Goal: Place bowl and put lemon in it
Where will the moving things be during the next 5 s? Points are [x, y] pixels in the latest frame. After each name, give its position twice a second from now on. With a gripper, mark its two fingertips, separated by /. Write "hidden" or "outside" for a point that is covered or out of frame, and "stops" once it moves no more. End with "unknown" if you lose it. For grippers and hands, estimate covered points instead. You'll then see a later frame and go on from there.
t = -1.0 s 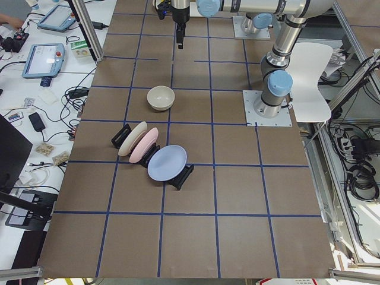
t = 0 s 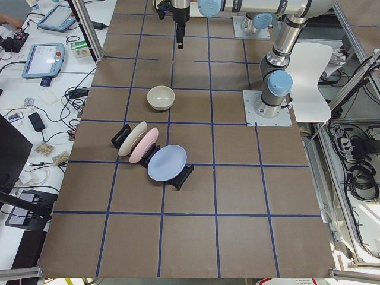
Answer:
cream bowl: [161, 98] [161, 98] [161, 98] [161, 98] [160, 98] [159, 98] [155, 92] [159, 74] [164, 56] [166, 53] [168, 54]
right gripper: [180, 48]/[180, 45] [176, 59]/[176, 55] [168, 80]/[168, 75] [160, 100]/[160, 95] [155, 112]/[156, 106] [155, 111]/[156, 107] [153, 105]/[154, 102] [159, 85]/[159, 82] [164, 66]/[164, 63] [165, 62]/[165, 59] [163, 63]/[164, 58]

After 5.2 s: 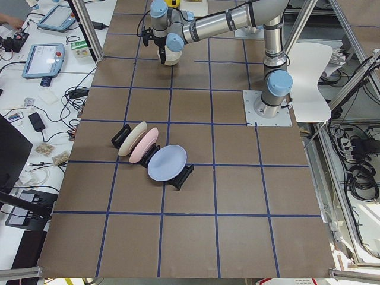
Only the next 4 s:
yellow lemon: [172, 2] [170, 23] [169, 44] [168, 55] stops
right gripper: [163, 64]/[163, 58] [167, 55]/[167, 51] [170, 47]/[170, 43] [174, 45]/[174, 41] [177, 47]/[177, 43] [179, 50]/[179, 46] [180, 52]/[180, 49] stops
left gripper: [174, 5]/[173, 1] [172, 27]/[172, 21] [170, 49]/[170, 42] [169, 58]/[170, 51] [168, 57]/[169, 49] outside outside outside outside

